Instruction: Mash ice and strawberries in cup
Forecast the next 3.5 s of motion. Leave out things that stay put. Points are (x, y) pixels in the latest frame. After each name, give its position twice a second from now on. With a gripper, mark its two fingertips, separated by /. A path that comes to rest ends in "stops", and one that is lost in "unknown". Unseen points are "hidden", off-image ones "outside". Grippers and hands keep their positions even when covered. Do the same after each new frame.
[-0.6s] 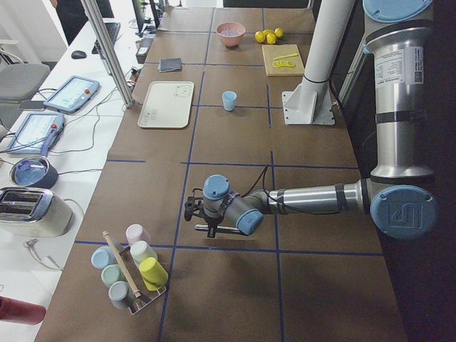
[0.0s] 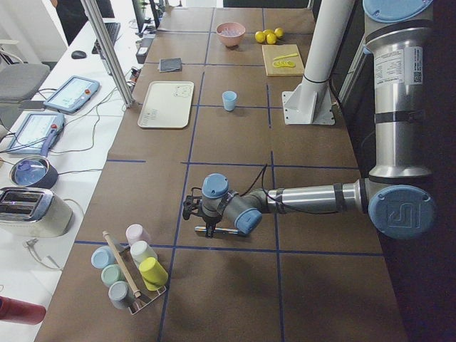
robot's left gripper: (210, 235)/(211, 226) (206, 241)/(209, 221) (204, 237)/(209, 216) (204, 240)/(211, 217) (213, 248)/(217, 222) (215, 254)/(217, 227) stops

